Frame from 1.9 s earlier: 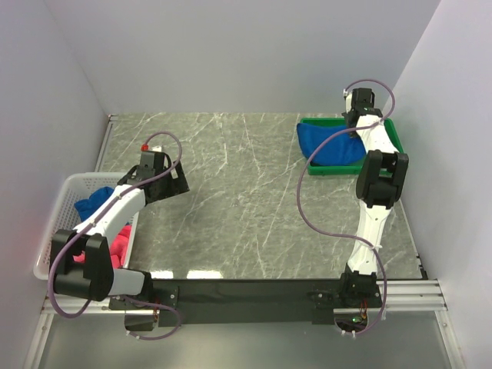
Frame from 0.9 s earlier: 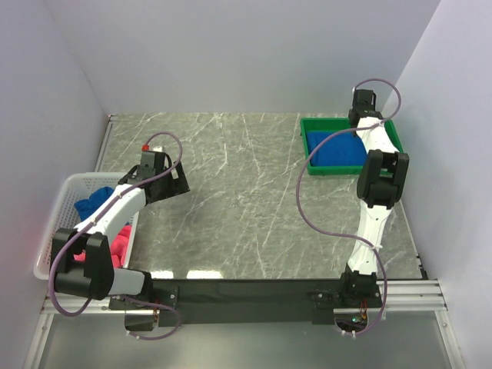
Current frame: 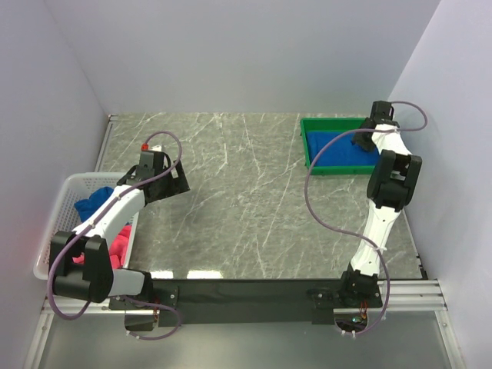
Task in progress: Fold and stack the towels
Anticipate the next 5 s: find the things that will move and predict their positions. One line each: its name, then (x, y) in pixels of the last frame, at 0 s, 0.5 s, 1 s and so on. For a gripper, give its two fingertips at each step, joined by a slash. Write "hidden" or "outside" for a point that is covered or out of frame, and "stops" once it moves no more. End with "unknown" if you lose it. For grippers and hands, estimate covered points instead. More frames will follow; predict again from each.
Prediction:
robot's right gripper: (353, 145)/(361, 150) (354, 149)/(362, 154) (357, 149)/(364, 154) (328, 134)/(329, 134) (319, 142)/(319, 142) (316, 144)/(316, 144) (311, 144)/(311, 144) (324, 142)/(324, 142) (319, 150)/(319, 150) (314, 149)/(314, 149) (312, 150)/(312, 150)

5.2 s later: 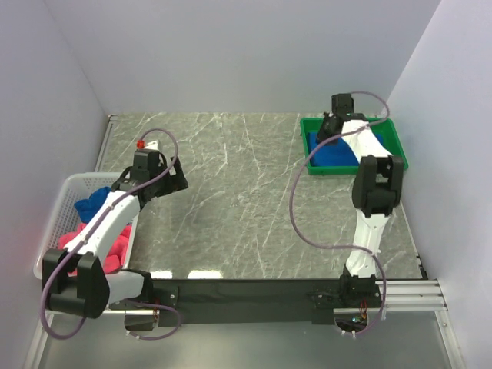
red towel: (96, 248) (96, 248) (96, 248) (95, 248) (102, 233) (165, 142) (245, 190) (245, 197) (244, 197) (245, 196) (257, 191)
robot's left gripper: (163, 190)/(187, 183) (134, 185)/(159, 171) (97, 222)/(115, 199) (91, 252)/(97, 228) (94, 216)/(94, 216) (167, 112)/(167, 112) (193, 186)/(215, 173) (202, 213)/(223, 204) (229, 233)/(245, 230) (236, 229)/(236, 229) (200, 195)/(200, 195)
robot's right gripper: (317, 141)/(318, 142) (323, 143)/(340, 150) (304, 173)/(322, 176) (294, 181)/(311, 181) (294, 182)/(311, 182) (297, 180)/(315, 181) (293, 185)/(310, 185) (278, 199)/(290, 199) (274, 196)/(289, 197) (277, 196)/(280, 197) (297, 178)/(297, 178)

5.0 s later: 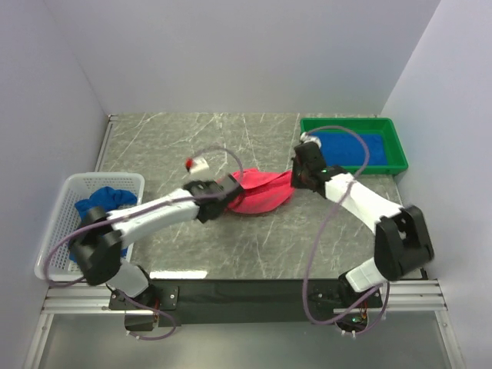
red towel: (258, 191) (253, 192) (249, 192) (250, 196) (250, 196) (251, 195) (239, 198) (230, 203) (230, 202) (228, 201) (236, 204)
robot's left gripper: (203, 201)/(203, 201) (158, 133)/(158, 133) (175, 125)/(175, 125) (185, 132)/(205, 135) (184, 149)/(204, 143) (198, 185)/(215, 181) (179, 172)/(197, 167) (173, 156)/(195, 148) (178, 192)/(202, 185) (158, 183)/(181, 174) (151, 184)/(175, 175)
robot's right gripper: (295, 181)/(295, 181) (316, 169)/(316, 169) (310, 182)/(310, 182) (301, 183)/(313, 185) (293, 206)/(301, 206) (284, 231)/(291, 231) (224, 259)/(231, 255) (252, 215)/(261, 213) (273, 220)/(283, 217) (275, 218)/(275, 218) (307, 233)/(307, 233)

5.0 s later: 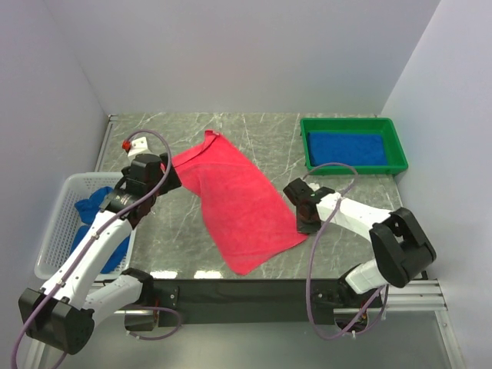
red towel: (237, 204) (240, 205) (240, 205) (240, 206) (238, 209) (235, 223) (235, 234) stops
robot's left gripper: (151, 184)/(175, 175) (156, 187)/(179, 180) (173, 190)/(194, 183) (196, 173)/(212, 167) (203, 170)/(218, 167) (222, 184)/(237, 184) (223, 210)/(240, 212) (199, 193)/(217, 189) (193, 192)/(208, 186) (193, 192)/(206, 187) (196, 184)/(208, 178)
robot's right gripper: (307, 233)/(307, 233) (287, 212)/(298, 212) (250, 216)/(259, 212) (264, 212)/(273, 208) (259, 239)/(267, 234) (248, 249)/(256, 244) (276, 178)/(300, 177) (261, 165)/(271, 162) (254, 170)/(260, 167) (257, 171)/(258, 171) (258, 171)/(258, 171)

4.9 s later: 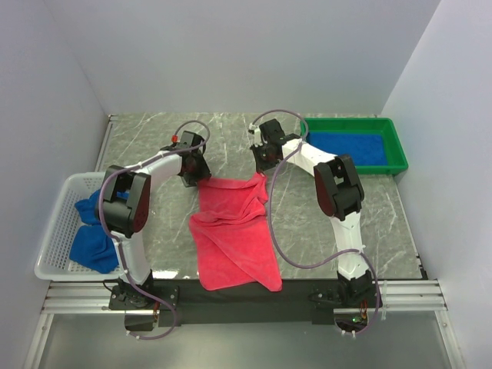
red towel: (234, 232) (234, 232) (234, 231) (232, 208) (237, 178) (241, 171) (242, 172) (242, 168) (242, 176) (243, 186) (242, 195)
robot's left gripper: (196, 184)/(208, 179) (199, 180)/(204, 178) (199, 175)/(199, 175) (185, 130)/(185, 130) (191, 106)/(191, 106) (192, 120)/(192, 120) (193, 120)/(193, 120) (194, 110)/(194, 110) (196, 123)/(196, 123) (196, 142)/(196, 142) (192, 171)/(192, 171)
robot's right gripper: (258, 171)/(258, 171) (257, 171)/(257, 171) (257, 171)/(257, 171) (265, 139)/(265, 139) (272, 80)/(272, 80) (269, 114)/(269, 114) (276, 101)/(276, 101) (279, 95)/(279, 95) (280, 110)/(280, 110) (284, 128)/(284, 128) (282, 171)/(282, 171)

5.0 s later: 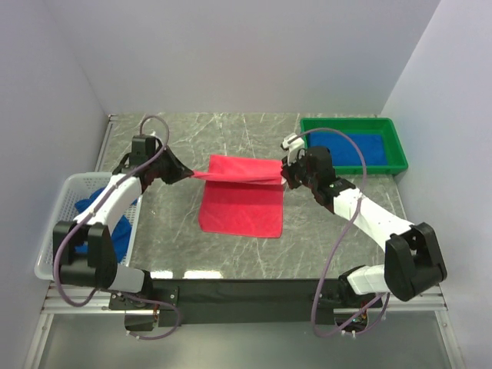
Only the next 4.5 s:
red towel: (242, 196) (243, 197) (243, 199) (243, 201) (245, 206) (246, 211) (247, 212) (247, 212) (246, 211) (241, 202)
robot's left gripper: (192, 173)/(192, 173) (198, 208)/(198, 208) (199, 217)/(199, 217) (198, 210)/(198, 210) (198, 222)/(198, 222) (190, 227)/(204, 218) (187, 208)/(204, 199) (222, 177)/(229, 175) (222, 187)/(224, 186) (207, 184)/(209, 183)
robot's right gripper: (282, 172)/(282, 172) (284, 199)/(284, 199) (285, 210)/(285, 210) (286, 210)/(286, 210) (281, 223)/(281, 223) (283, 236)/(288, 229) (284, 200)/(296, 195) (289, 189)/(292, 189) (285, 182)/(288, 183) (267, 162)/(272, 163)

